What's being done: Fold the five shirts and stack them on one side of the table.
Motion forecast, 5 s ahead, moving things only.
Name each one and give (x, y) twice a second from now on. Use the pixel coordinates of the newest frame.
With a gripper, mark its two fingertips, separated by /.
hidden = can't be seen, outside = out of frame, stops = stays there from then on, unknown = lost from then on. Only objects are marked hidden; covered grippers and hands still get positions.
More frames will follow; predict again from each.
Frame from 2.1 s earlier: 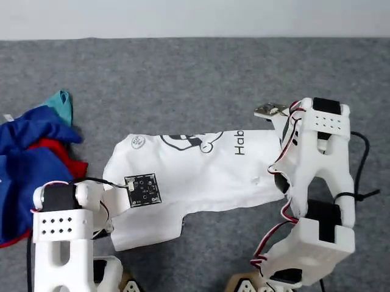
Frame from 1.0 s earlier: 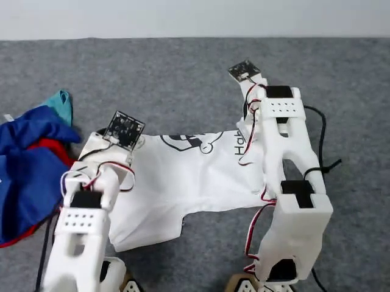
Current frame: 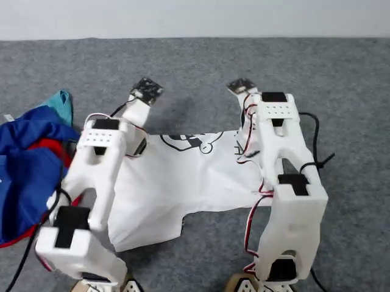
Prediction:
left gripper: (136, 150)/(132, 147) (128, 150)/(124, 147) (134, 158)/(130, 156) (139, 176)/(134, 173) (138, 196)/(134, 192) (136, 209)/(132, 205) (118, 198)/(115, 196) (69, 203)/(65, 204) (25, 222)/(21, 225) (24, 224)/(19, 227) (22, 226)/(18, 229)
right gripper: (252, 151)/(256, 149) (259, 140)/(263, 138) (258, 138)/(262, 135) (256, 153)/(260, 150) (258, 171)/(262, 169) (269, 178)/(274, 176) (263, 178)/(268, 175) (228, 187)/(237, 182) (182, 207)/(192, 196) (171, 213)/(179, 200) (159, 218)/(167, 203)

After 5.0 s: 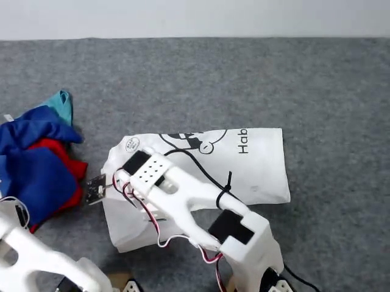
right gripper: (159, 218)/(167, 203) (164, 204)/(167, 199) (172, 186)/(176, 180) (174, 181)/(180, 174) (168, 203)/(175, 191) (167, 214)/(175, 200) (161, 221)/(169, 207) (153, 231)/(159, 217) (151, 228)/(156, 219) (141, 217)/(144, 212) (135, 186)/(138, 181)

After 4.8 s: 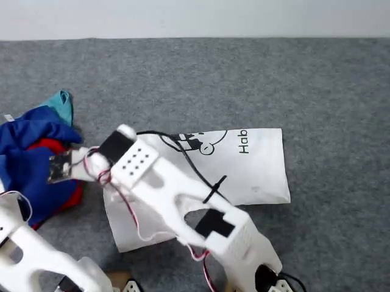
left gripper: (24, 220)/(19, 223) (24, 220)/(19, 223) (24, 220)/(19, 223) (24, 220)/(19, 223) (24, 220)/(20, 223) (24, 220)/(20, 223) (25, 221)/(21, 224) (30, 218)/(26, 221) stops
right gripper: (133, 201)/(136, 196) (139, 164)/(142, 159) (158, 147)/(162, 143) (160, 149)/(166, 141) (158, 164)/(165, 155) (156, 183)/(164, 173) (165, 185)/(170, 179) (175, 176)/(179, 171) (177, 168)/(180, 164) (171, 155)/(175, 150) (169, 147)/(175, 142)

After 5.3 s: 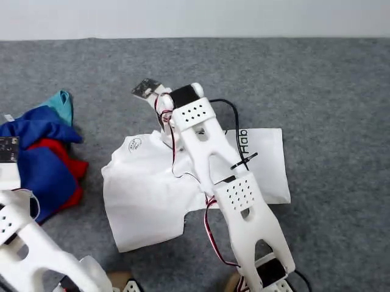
left gripper: (31, 218)/(27, 220) (45, 205)/(40, 207) (102, 187)/(95, 183) (121, 184)/(110, 181) (117, 181)/(109, 179) (105, 183)/(100, 182) (91, 181)/(85, 179) (77, 176)/(66, 171) (31, 204)/(20, 206) (6, 227)/(1, 232) (4, 236)/(1, 240)
right gripper: (173, 150)/(182, 143) (177, 135)/(191, 127) (227, 132)/(242, 125) (246, 152)/(261, 145) (248, 155)/(263, 148) (251, 156)/(267, 148) (243, 161)/(258, 153) (227, 169)/(241, 159) (176, 213)/(187, 200) (156, 233)/(164, 217) (149, 241)/(156, 227)

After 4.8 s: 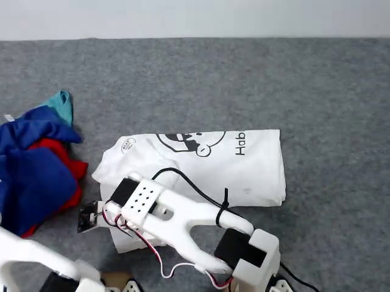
white printed T-shirt: (183, 179) (183, 179) (185, 181) (190, 178) (193, 174) stops
left gripper: (4, 235)/(1, 239) (4, 237)/(1, 242) (4, 237)/(1, 242) (4, 237)/(1, 242) (4, 237)/(1, 242) (4, 237)/(1, 242) (4, 237)/(1, 242) (4, 237)/(1, 242) (9, 227)/(3, 231) (21, 216)/(13, 220) (26, 212)/(18, 215)
right gripper: (149, 242)/(157, 225) (149, 240)/(154, 230) (151, 226)/(155, 219) (158, 198)/(161, 193) (162, 181)/(167, 175) (164, 176)/(170, 169) (165, 171)/(172, 162) (173, 157)/(185, 148) (227, 161)/(242, 155) (253, 172)/(270, 168) (265, 178)/(275, 175)

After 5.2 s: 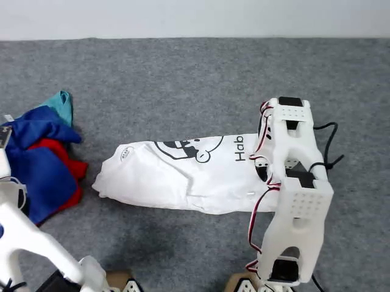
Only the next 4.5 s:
white printed T-shirt: (194, 174) (218, 175) (243, 174) (225, 173) (204, 171) (199, 170) stops
right gripper: (268, 178)/(274, 176) (295, 177)/(300, 177) (308, 169)/(312, 169) (248, 164)/(252, 162) (189, 171)/(193, 167) (165, 172)/(174, 164) (175, 163)/(189, 153) (178, 169)/(192, 160) (161, 189)/(174, 178) (179, 173)/(193, 164)

